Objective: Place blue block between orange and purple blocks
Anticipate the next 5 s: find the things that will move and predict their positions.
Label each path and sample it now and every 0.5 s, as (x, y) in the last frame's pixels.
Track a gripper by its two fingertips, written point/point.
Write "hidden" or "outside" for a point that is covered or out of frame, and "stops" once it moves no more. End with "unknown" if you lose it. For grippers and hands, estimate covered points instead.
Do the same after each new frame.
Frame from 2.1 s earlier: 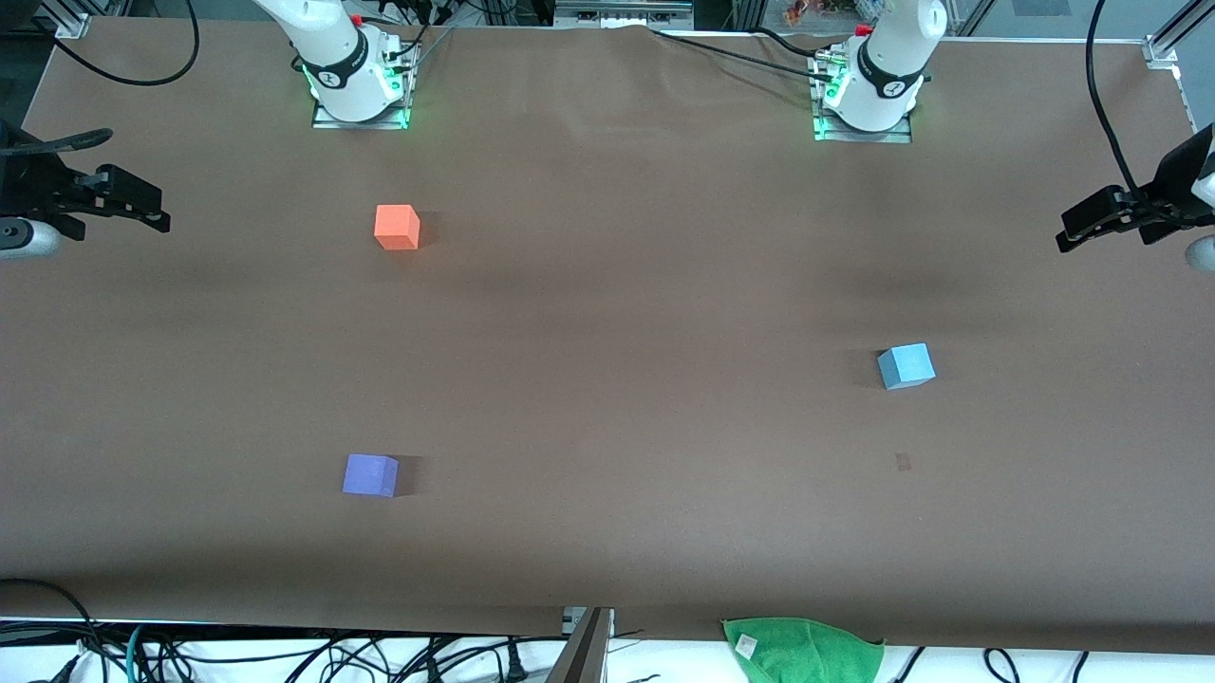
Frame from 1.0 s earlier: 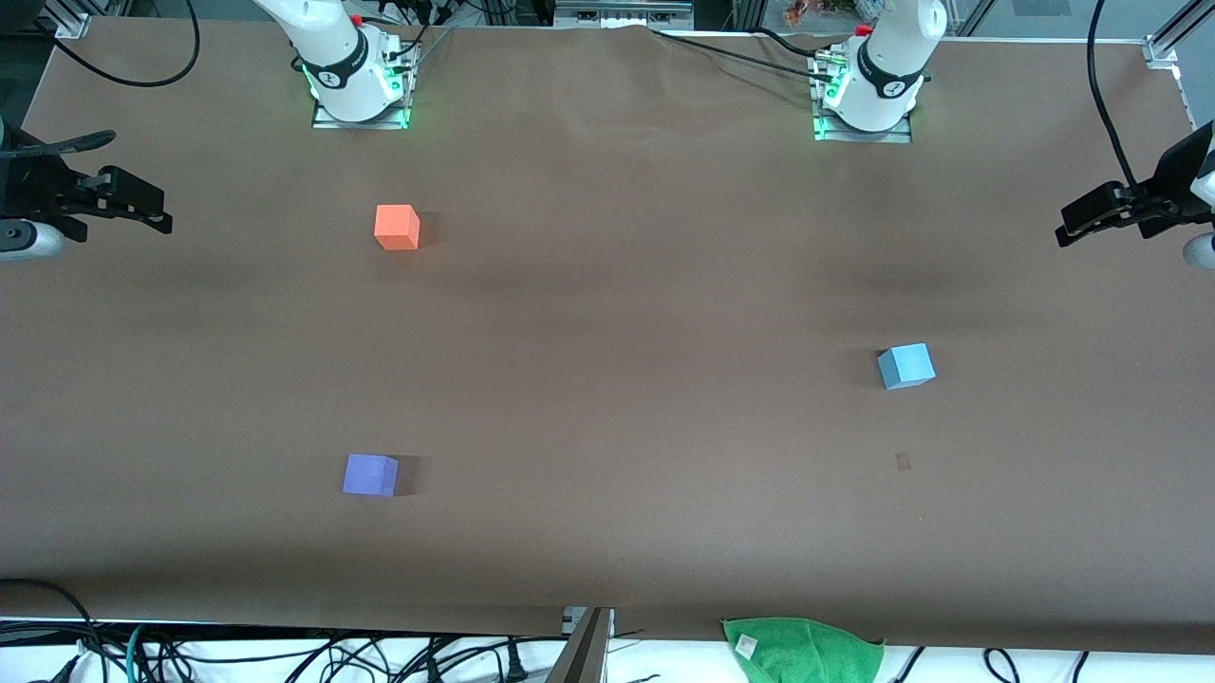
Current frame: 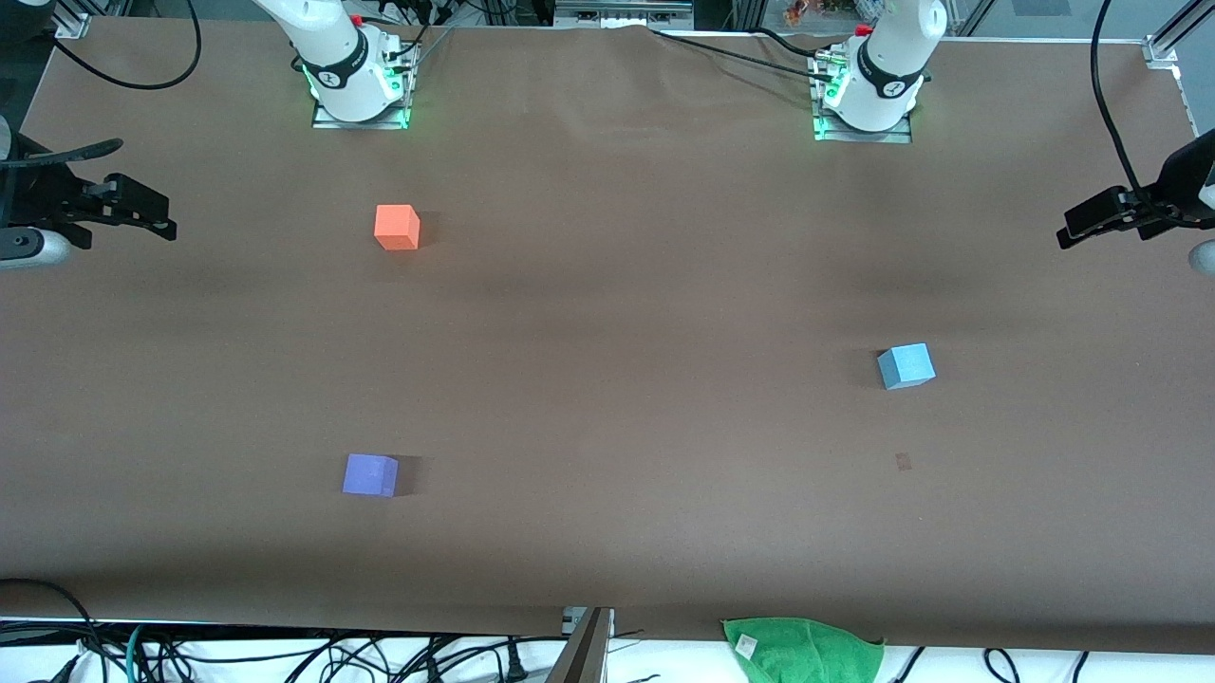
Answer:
light blue block: (906, 366) (906, 366) (906, 366) (906, 366) (906, 366) (906, 366) (906, 366) (898, 365) (866, 359) (835, 354) (818, 351)
robot's left gripper: (1063, 241)/(1137, 232) (1062, 241)/(1136, 232) (1053, 243)/(1125, 234) (985, 301)/(1045, 293) (939, 349)/(992, 341) (903, 367)/(952, 359) (884, 371)/(932, 365) (884, 368)/(933, 363) (890, 368)/(921, 365) (867, 363)/(898, 357) (748, 337)/(778, 326)

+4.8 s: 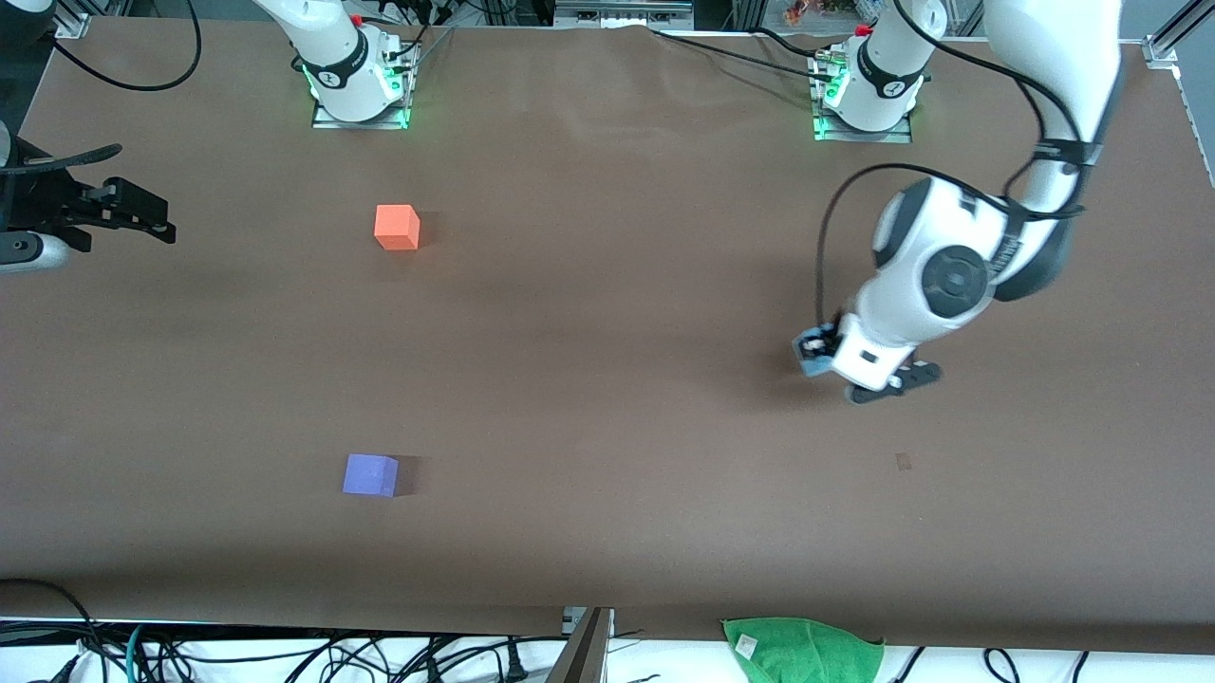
light blue block: (818, 351) hidden hidden hidden hidden (587, 313) (587, 313) hidden hidden hidden hidden
robot's left gripper: (813, 353)/(845, 344) (666, 320)/(695, 307) (570, 293)/(599, 281) (566, 311)/(598, 296) (591, 326)/(637, 302) (700, 339)/(755, 315) (883, 321)/(947, 307) (955, 316)/(1019, 308) (1005, 292)/(1071, 285) (1051, 254)/(1125, 247) (1078, 240)/(1156, 232)
robot's right gripper: (92, 243)/(169, 236) (91, 243)/(168, 236) (98, 248)/(174, 241) (118, 263)/(190, 256) (136, 273)/(206, 265) (265, 324)/(330, 308) (405, 339)/(463, 318) (503, 334)/(556, 317) (560, 318)/(608, 301) (567, 313)/(613, 295) (572, 311)/(616, 291)

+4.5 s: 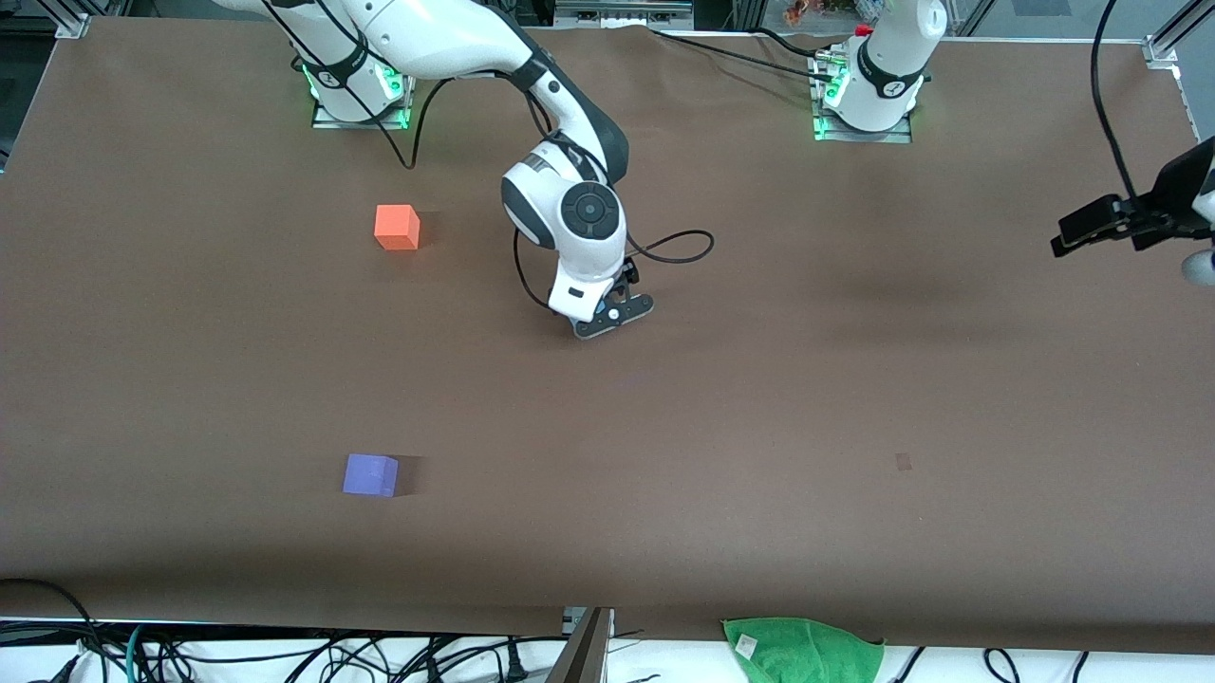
light blue block: hidden hidden hidden (587, 313) (587, 313) (554, 320) (482, 337) (410, 353) (375, 360) (374, 357) (383, 353)
robot's left gripper: (1055, 250)/(1130, 243) (1078, 241)/(1156, 232) (1070, 247)/(1147, 239) (1066, 252)/(1142, 244) (1065, 253)/(1141, 245) (1065, 253)/(1141, 245) (1065, 253)/(1141, 245) (1062, 255)/(1138, 248) (1053, 259)/(1128, 252) stops
robot's right gripper: (569, 312)/(615, 294) (572, 312)/(616, 291) (574, 315)/(618, 293) (568, 323)/(609, 296) (563, 319)/(602, 291) (570, 321)/(608, 293) (572, 325)/(598, 308) (414, 351)/(450, 343) (342, 357)/(376, 358) (354, 353)/(385, 356) (369, 349)/(400, 350)

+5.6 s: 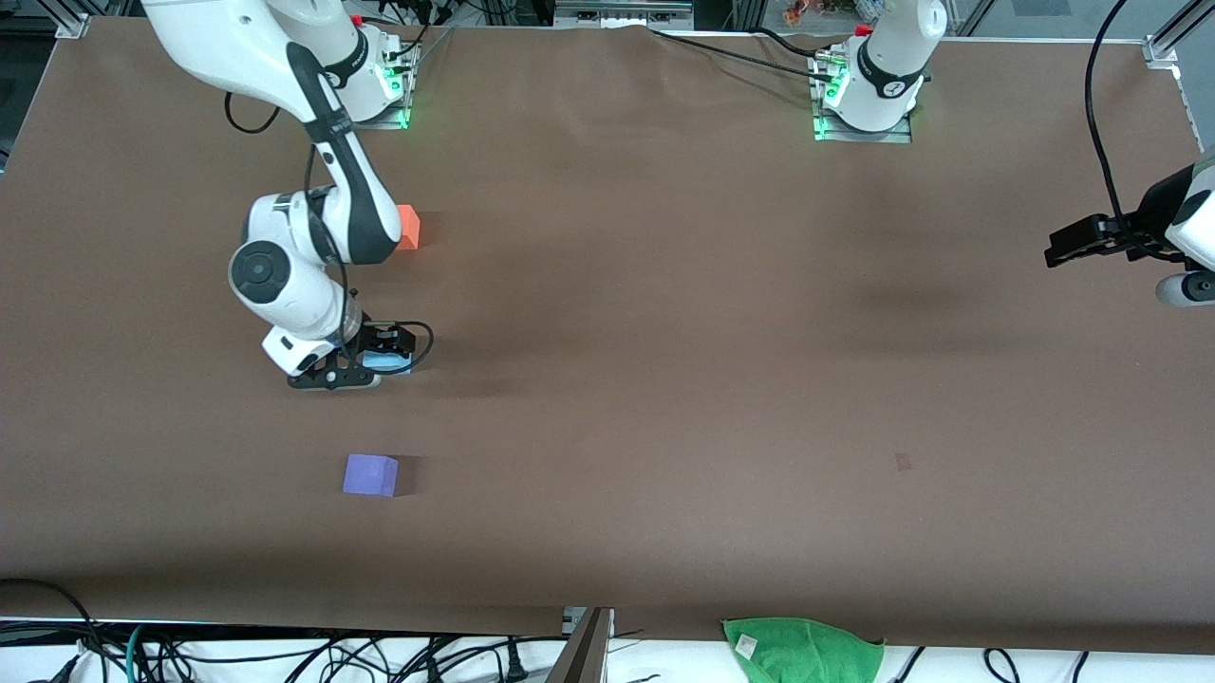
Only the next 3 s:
robot's right gripper: (353, 355)/(402, 354) (267, 340)/(327, 336) (184, 302)/(252, 294) (152, 268)/(227, 262) (154, 243)/(225, 237) (127, 211)/(202, 206) (137, 199)/(212, 192)

